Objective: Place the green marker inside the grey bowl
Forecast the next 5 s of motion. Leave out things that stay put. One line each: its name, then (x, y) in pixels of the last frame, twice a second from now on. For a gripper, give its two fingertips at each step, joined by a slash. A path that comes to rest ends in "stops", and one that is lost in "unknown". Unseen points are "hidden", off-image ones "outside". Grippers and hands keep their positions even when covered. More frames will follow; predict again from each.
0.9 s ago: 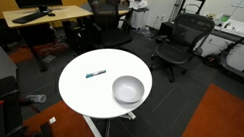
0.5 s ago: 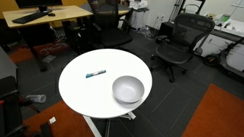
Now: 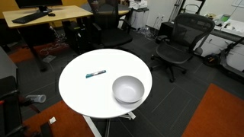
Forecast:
gripper: outside (17, 2)/outside (42, 22)/(40, 15) (59, 37)/(56, 28) (70, 47)/(67, 38) (79, 55)/(76, 46) (85, 60)/(82, 52) (90, 67)/(87, 59) (94, 70)/(92, 61) (98, 73)/(96, 63) (101, 74)/(99, 65)

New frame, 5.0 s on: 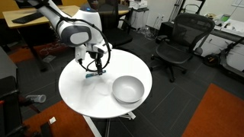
green marker: (96, 74) (96, 74) (96, 74) (96, 73) (99, 68) (103, 64) (107, 61) (116, 65) (122, 73) (126, 90) (127, 93)
gripper: (101, 74)/(99, 65) (99, 77)/(97, 67) (97, 77)/(96, 71) (97, 74)/(97, 73) (100, 65)/(99, 63) (102, 60)/(102, 57) (108, 63)/(109, 60) (116, 67)/(118, 64) (122, 76)/(123, 73) (124, 81)/(127, 75) (123, 78)/(128, 66)

